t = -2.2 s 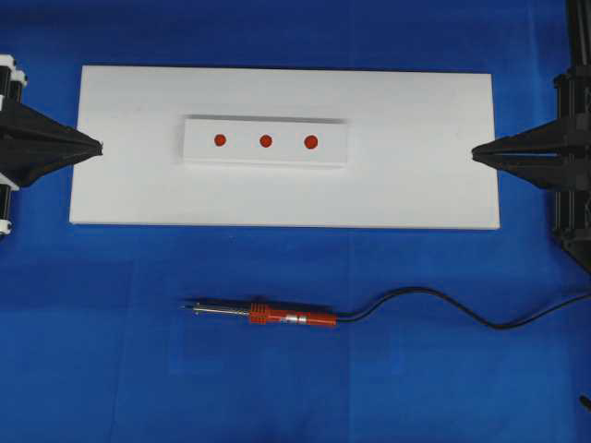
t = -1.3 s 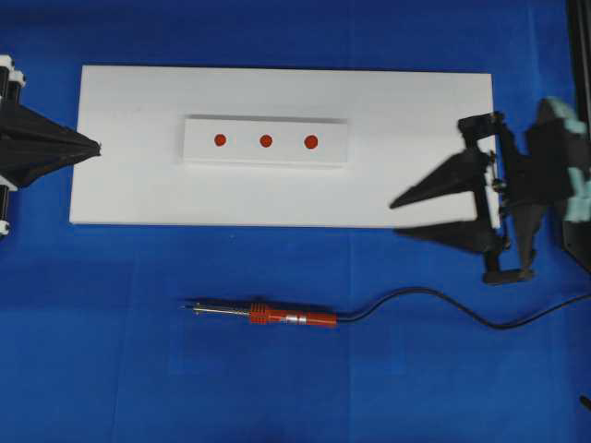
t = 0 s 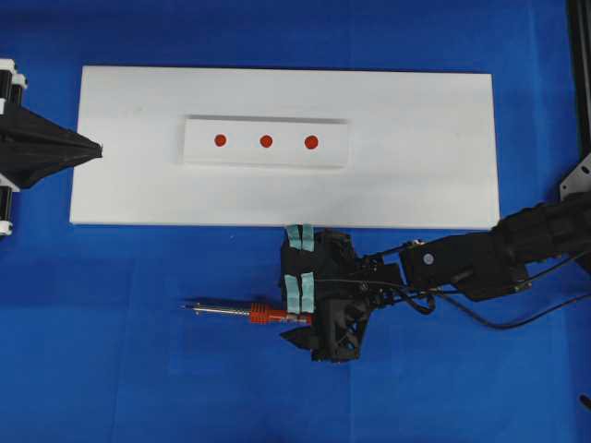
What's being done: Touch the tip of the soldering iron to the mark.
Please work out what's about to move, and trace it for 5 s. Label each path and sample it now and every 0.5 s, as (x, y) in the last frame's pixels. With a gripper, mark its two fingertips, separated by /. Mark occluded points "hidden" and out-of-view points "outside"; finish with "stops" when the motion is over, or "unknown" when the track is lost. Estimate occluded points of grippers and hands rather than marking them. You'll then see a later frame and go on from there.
red-handled soldering iron: (261, 314) (261, 314) (260, 307) (276, 304) (285, 280) (291, 215) (297, 150) (306, 99) (328, 108) (344, 114) (339, 116)
robot's right gripper: (280, 343)/(284, 286) (274, 338)/(279, 293) (277, 322)/(278, 315) (289, 313)/(290, 305) (305, 286)/(305, 277) (308, 276)/(308, 267) (308, 176)/(309, 167) (318, 106)/(320, 98) (332, 110)/(334, 101) (364, 118)/(365, 109) (362, 119)/(364, 110)

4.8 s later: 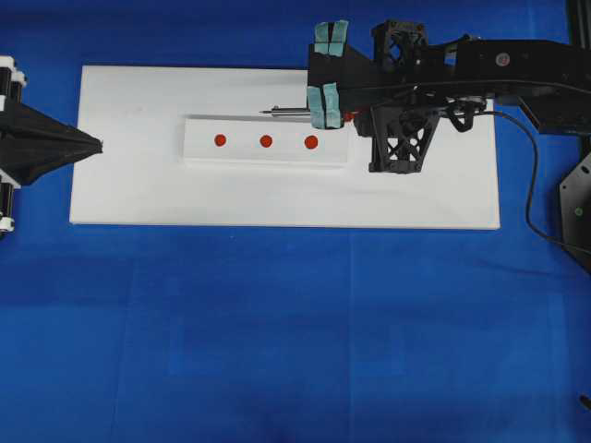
red-handled soldering iron: (344, 115) (333, 118) (305, 131) (293, 142) (293, 140) (294, 140) (294, 140) (294, 140) (294, 140) (290, 129) (286, 114)
robot's right gripper: (363, 119)/(364, 110) (354, 120)/(356, 111) (321, 134)/(322, 126) (308, 147)/(309, 140) (310, 140)/(311, 133) (310, 141)/(311, 134) (310, 142)/(311, 134) (311, 142)/(311, 134) (311, 142)/(311, 134) (309, 132)/(310, 124) (308, 116)/(309, 108)

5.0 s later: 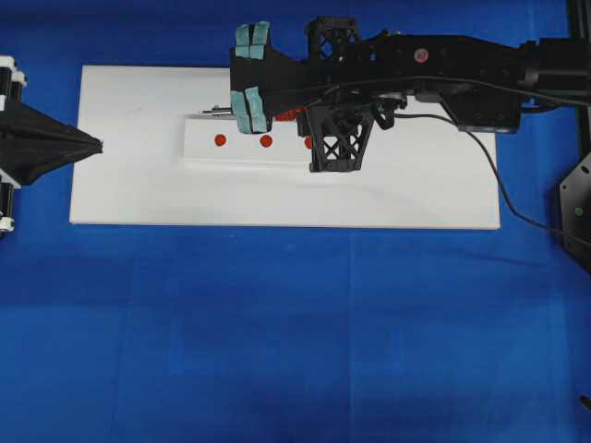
red-handled soldering iron: (286, 113) (310, 115) (333, 116) (346, 121) (341, 132) (340, 136) (341, 136) (341, 136) (341, 137) (341, 137) (345, 132)
robot's right gripper: (308, 116)/(309, 108) (347, 118)/(348, 110) (365, 120)/(366, 111) (360, 124)/(361, 116) (355, 135)/(356, 128) (354, 140)/(355, 133) (355, 140)/(355, 133) (355, 140)/(356, 133) (355, 141)/(355, 134) (354, 142)/(355, 135) (357, 133)/(358, 125)

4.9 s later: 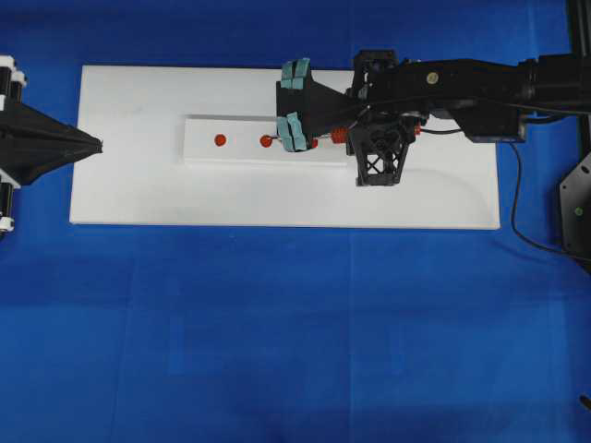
red-handled soldering iron: (343, 135) (352, 124) (361, 114) (376, 109) (390, 115) (388, 125) (389, 135) stops
robot's right gripper: (357, 139)/(358, 131) (355, 107)/(356, 98) (358, 105)/(359, 96) (404, 115)/(405, 107) (408, 115)/(409, 106) (405, 128)/(405, 120) (404, 139)/(404, 132) stops

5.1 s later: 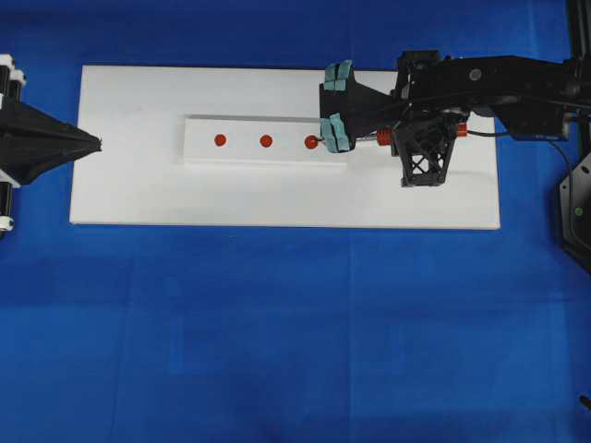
red-handled soldering iron: (388, 137) (387, 137) (391, 106) (390, 139) (389, 172) (375, 216) (360, 260) (334, 282) (301, 288) (277, 298) (267, 313)
robot's right gripper: (403, 142)/(404, 134) (402, 142)/(402, 134) (411, 110)/(412, 101) (414, 107)/(415, 99) (409, 177)/(410, 169) (421, 273)/(423, 264) (400, 285)/(402, 276) (322, 286)/(323, 277) (303, 288)/(304, 279) (295, 305)/(296, 296) (281, 321)/(282, 313)

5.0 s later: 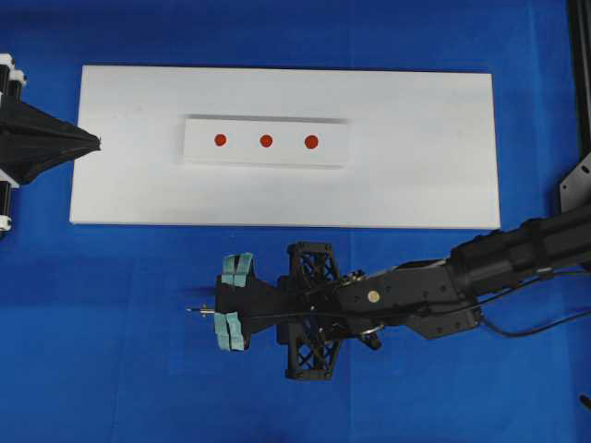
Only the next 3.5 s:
robot's right gripper: (281, 321)/(282, 313) (280, 324)/(281, 316) (275, 349)/(285, 288) (282, 339)/(290, 279) (297, 314)/(307, 246) (287, 192)/(303, 129) (320, 165)/(337, 100) (446, 150)/(461, 79)

